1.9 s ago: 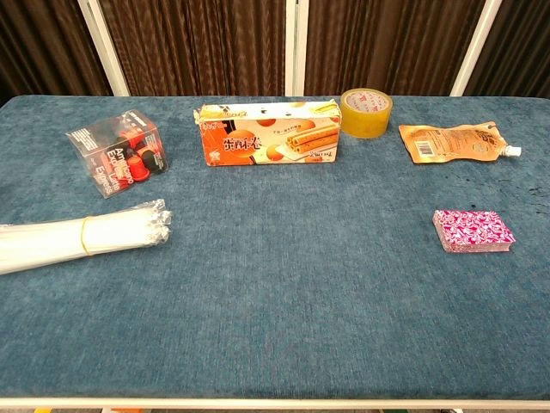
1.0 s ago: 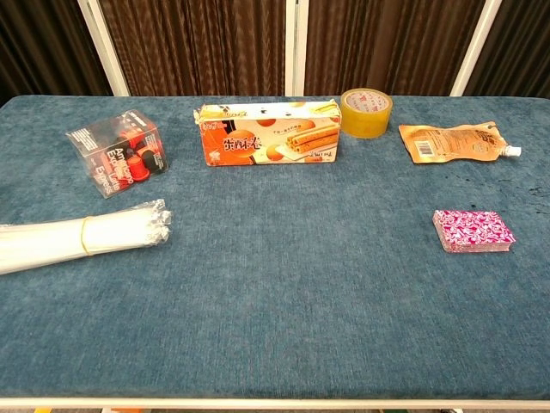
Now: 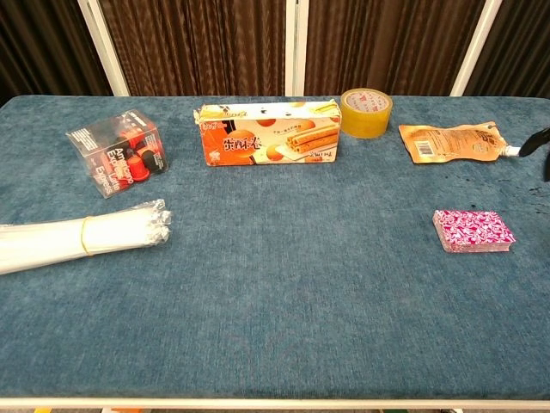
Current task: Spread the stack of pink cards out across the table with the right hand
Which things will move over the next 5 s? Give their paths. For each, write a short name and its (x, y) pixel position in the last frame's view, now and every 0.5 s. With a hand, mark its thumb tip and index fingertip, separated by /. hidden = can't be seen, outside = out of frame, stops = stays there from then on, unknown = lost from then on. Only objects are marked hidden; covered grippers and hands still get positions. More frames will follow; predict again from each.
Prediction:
pink patterned card packet: (473, 228) (473, 228) (473, 228) (473, 228) (473, 228) (473, 228) (473, 228) (471, 225) (464, 211) (400, 208) (369, 219)
right robot hand: (548, 206)/(520, 155) (504, 231)/(467, 188) (489, 240)/(454, 198) (481, 246)/(448, 204) (480, 248)/(446, 205) (476, 247)/(446, 205) (476, 248)/(447, 211) (474, 244)/(448, 209) (467, 231)/(441, 194) (404, 227)/(378, 190) (374, 237)/(348, 203)

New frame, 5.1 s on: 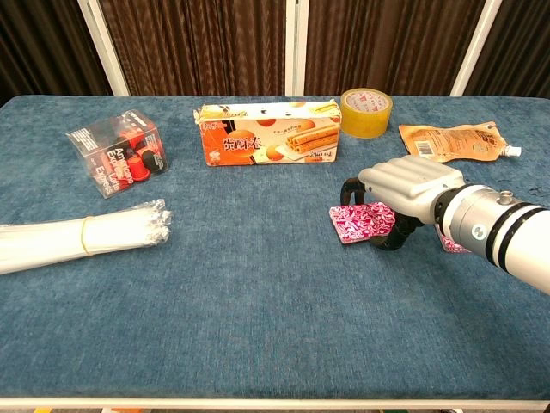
right robot hand: (370, 240)/(345, 206) (390, 239)/(352, 189) (476, 237)/(434, 182) (491, 245)/(459, 202) (483, 251)/(454, 209) (476, 250)/(449, 210) (474, 248)/(444, 201) (473, 255)/(439, 202) (474, 256)/(446, 214) (472, 252)/(447, 214) (473, 250)/(449, 214)

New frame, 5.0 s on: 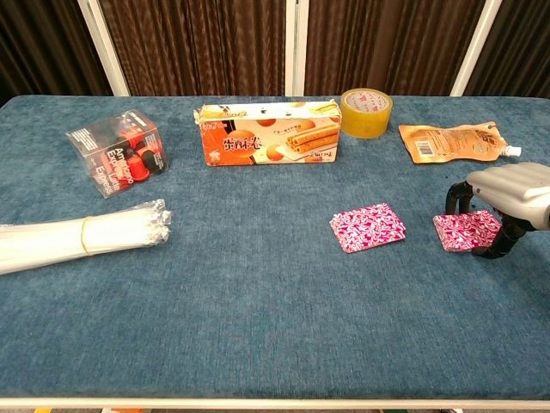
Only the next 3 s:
pink patterned card packet: (470, 230) (468, 225) (455, 201) (439, 186) (433, 190) stops
right robot hand: (473, 250)/(449, 214) (469, 245)/(449, 209) (455, 220)/(435, 185) (438, 203)/(418, 168) (435, 204)/(409, 163) (462, 156)/(443, 118) outside

